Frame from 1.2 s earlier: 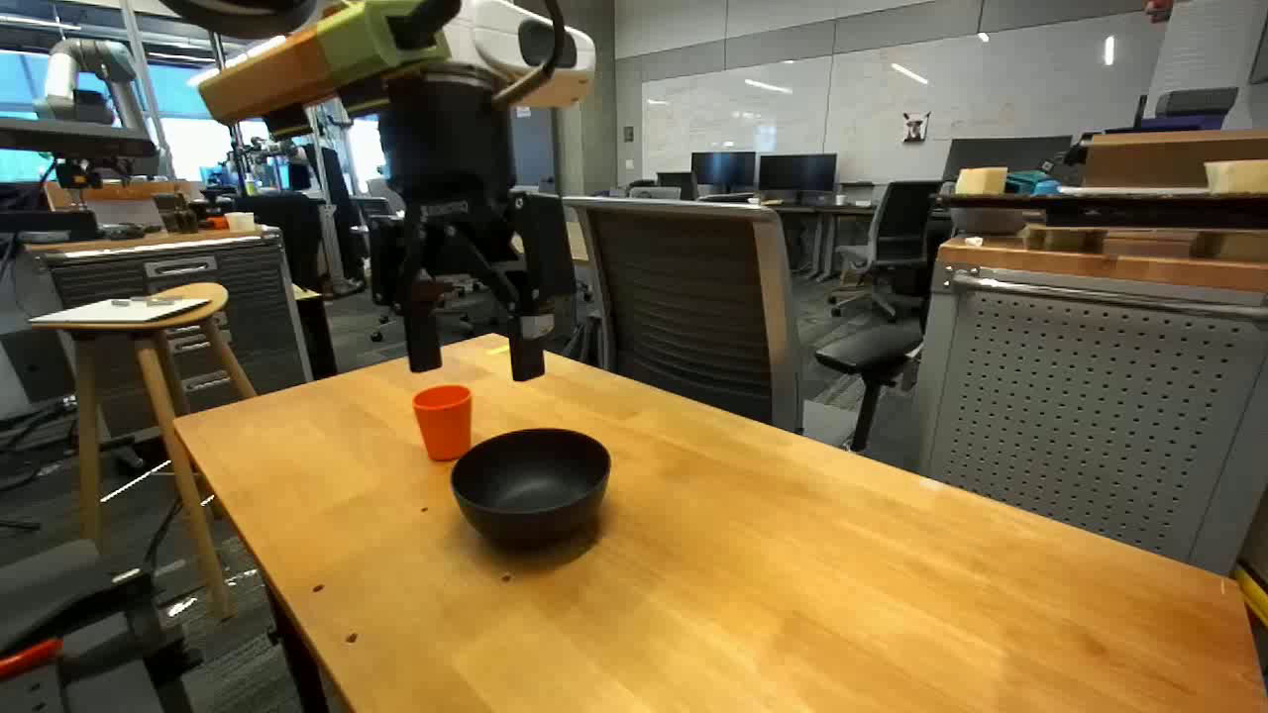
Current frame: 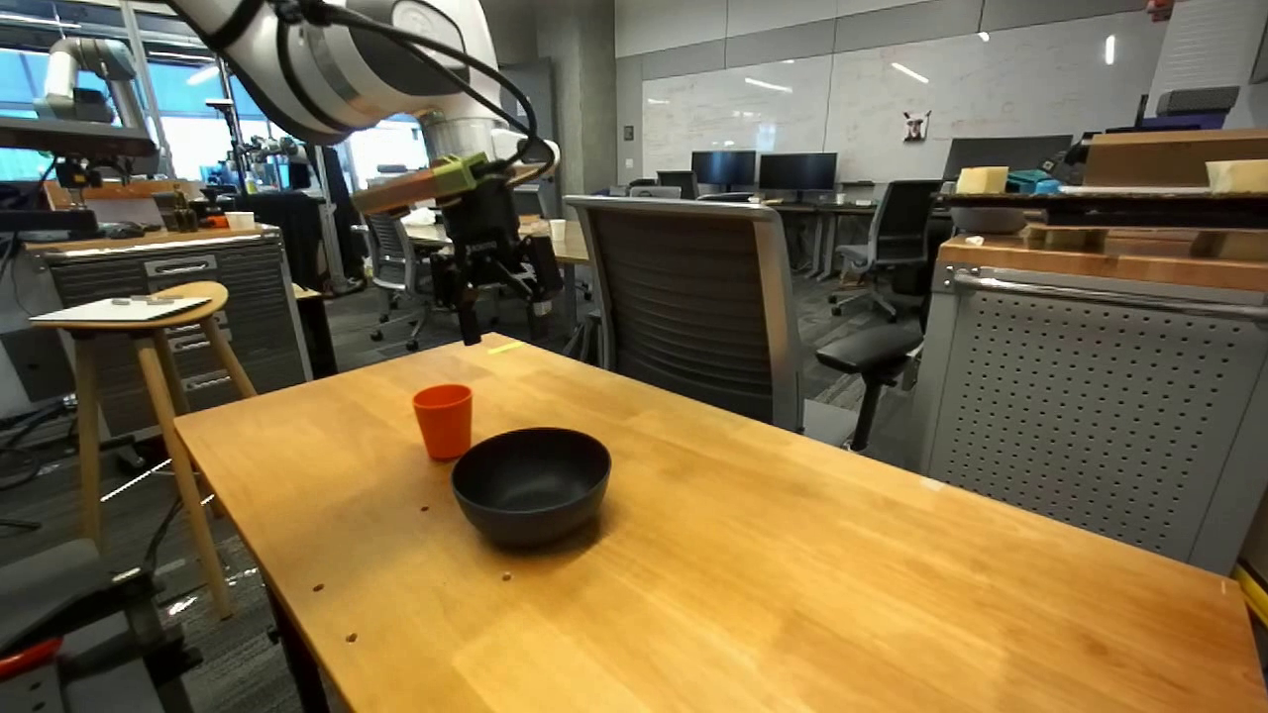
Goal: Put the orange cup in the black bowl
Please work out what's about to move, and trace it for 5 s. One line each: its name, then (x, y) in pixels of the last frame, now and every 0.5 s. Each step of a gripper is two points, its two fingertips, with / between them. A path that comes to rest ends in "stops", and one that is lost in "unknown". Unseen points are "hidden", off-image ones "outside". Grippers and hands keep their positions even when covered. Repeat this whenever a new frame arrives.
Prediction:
orange cup: (444, 422) (444, 422) (444, 422) (444, 422) (442, 422) (436, 426) (482, 402) (530, 382) (535, 440) (531, 471) (538, 474)
gripper: (540, 339)/(477, 346) (563, 376)/(506, 377) (544, 379)/(489, 376) (504, 380)/(450, 374) (474, 429)/(430, 420) (465, 441)/(454, 439) (482, 416)/(478, 415) (557, 385)/(553, 385) (558, 449)/(554, 448) (554, 484)/(546, 480) (589, 414)/(550, 403)

